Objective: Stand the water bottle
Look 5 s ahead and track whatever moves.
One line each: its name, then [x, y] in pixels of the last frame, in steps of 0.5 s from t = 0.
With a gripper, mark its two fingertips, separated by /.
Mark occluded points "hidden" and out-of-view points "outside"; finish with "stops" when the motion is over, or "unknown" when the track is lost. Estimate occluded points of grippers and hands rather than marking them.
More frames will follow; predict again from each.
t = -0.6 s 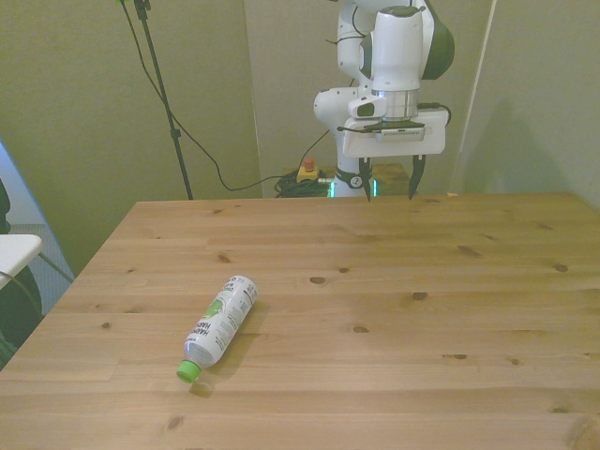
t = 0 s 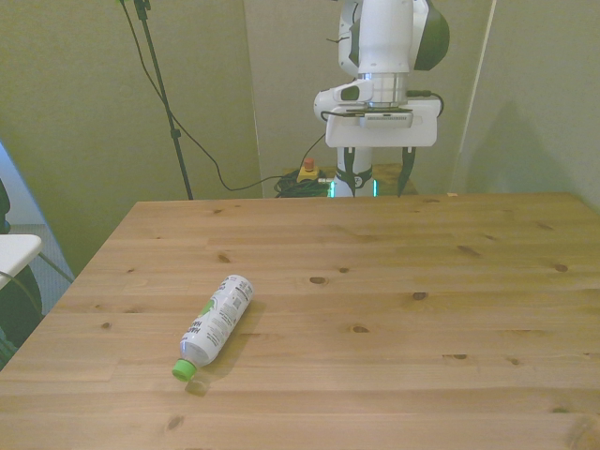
white water bottle with green cap: [217, 324] [217, 324] [217, 324] [217, 324] [217, 324] [217, 324] [218, 325] [219, 325] [228, 324] [237, 319] [267, 307]
robot gripper: [354, 196]/[399, 196] [304, 224]/[353, 227] [254, 252]/[307, 259] [220, 286]/[273, 297] [189, 322]/[241, 337] [159, 357]/[210, 377] [168, 364]/[212, 382] [176, 372]/[214, 386] [187, 372]/[212, 381] [192, 366]/[216, 374] [229, 334]/[256, 340]

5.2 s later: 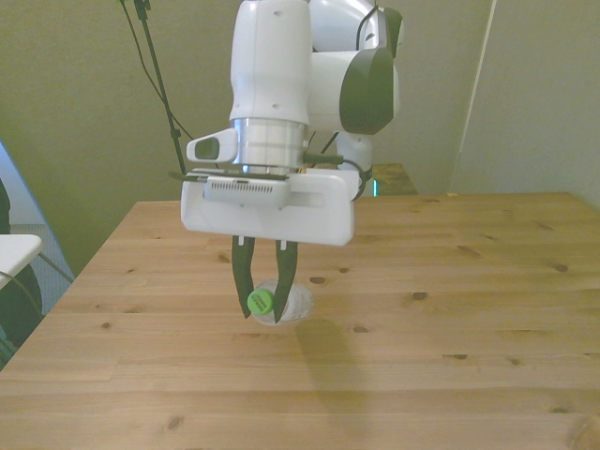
white water bottle with green cap: [281, 302] [314, 288] [323, 270] [335, 263] [355, 300] [363, 327] [362, 346] [360, 352] [360, 350] [359, 344] [359, 344]
robot gripper: [247, 318]/[277, 323] [292, 285]/[323, 289] [302, 251]/[333, 255] [314, 231]/[346, 236] [335, 268]/[368, 274] [343, 296]/[377, 304] [342, 317]/[376, 326] [340, 325]/[373, 334] [336, 324]/[374, 335] [327, 313]/[388, 331] [352, 276]/[411, 290]

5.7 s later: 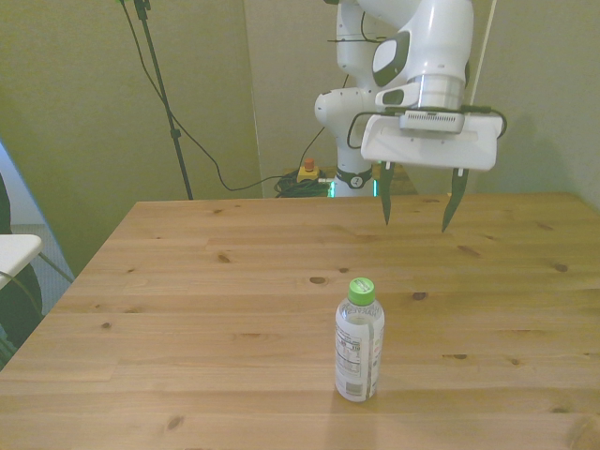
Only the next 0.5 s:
robot gripper: [387, 224]/[442, 232] [340, 175]/[396, 178]

